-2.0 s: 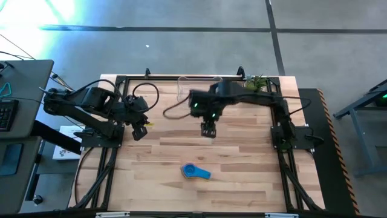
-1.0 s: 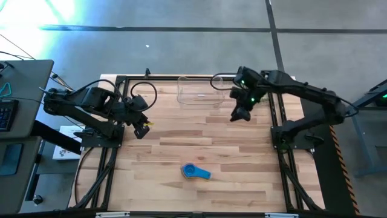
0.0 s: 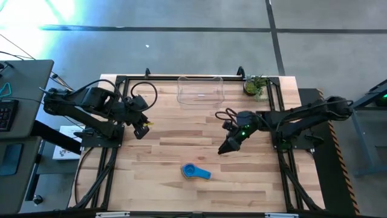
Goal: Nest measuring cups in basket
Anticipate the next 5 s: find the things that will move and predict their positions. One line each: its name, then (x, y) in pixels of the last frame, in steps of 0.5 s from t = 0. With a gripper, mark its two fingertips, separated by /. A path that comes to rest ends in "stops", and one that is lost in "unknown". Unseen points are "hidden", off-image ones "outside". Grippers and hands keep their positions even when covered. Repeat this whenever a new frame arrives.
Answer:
robot's right gripper: (218, 153)/(219, 150) (219, 155)/(220, 151) (214, 165)/(216, 157) (208, 170)/(209, 161) (203, 176)/(204, 166) (202, 180)/(203, 170) (200, 178)/(202, 168) (200, 177)/(203, 168) (199, 178)/(202, 169) stops

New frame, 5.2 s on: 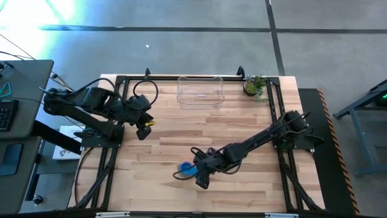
nested measuring cups with blue top: (192, 171) (192, 171) (192, 171) (192, 171) (192, 171) (191, 171) (190, 170) (190, 169) (189, 166) (187, 157) (187, 132)
robot's right gripper: (196, 177)/(201, 166) (195, 179)/(199, 167) (195, 180)/(199, 168) (196, 179)/(200, 168) (197, 177)/(200, 171) (197, 177)/(199, 172) (197, 176)/(199, 172) (196, 176)/(199, 171) (196, 173)/(198, 168) (192, 164)/(195, 159) (195, 139)/(197, 134)

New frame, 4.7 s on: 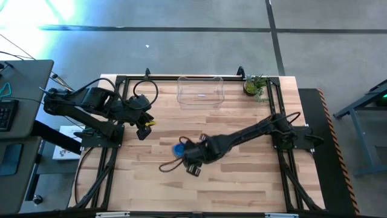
nested measuring cups with blue top: (186, 152) (189, 118) (193, 91) (198, 87) (201, 87) (202, 90) (202, 92) stops
robot's right gripper: (192, 158)/(194, 153) (197, 126)/(198, 121) (200, 99)/(201, 95) (204, 88)/(206, 85) (206, 94)/(208, 91) (206, 98)/(208, 95) (207, 98)/(208, 95) (206, 98)/(208, 94) (205, 98)/(209, 92) (202, 97)/(206, 90) (194, 117)/(197, 108)

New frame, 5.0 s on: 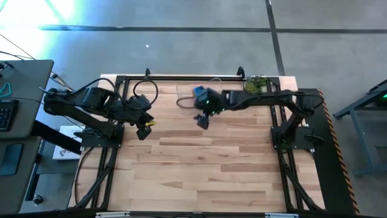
robot's left gripper: (154, 119)/(155, 123) (154, 119)/(156, 123) (155, 119)/(157, 123) (155, 119)/(157, 123) (155, 119)/(157, 123) (155, 119)/(157, 123) (155, 119)/(157, 123) (155, 119)/(157, 123) (155, 119)/(157, 123) (155, 120)/(157, 124) (148, 113)/(147, 119)
robot's right gripper: (194, 117)/(197, 108) (184, 124)/(187, 115) (183, 115)/(187, 107) (183, 115)/(187, 107) (183, 113)/(185, 103) (219, 120)/(219, 110) (240, 124)/(239, 115) (239, 129)/(239, 120) stops

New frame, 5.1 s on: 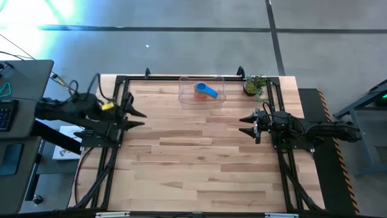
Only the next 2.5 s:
robot's left gripper: (147, 117)/(146, 122) (149, 125)/(148, 130) (152, 127)/(151, 131) stops

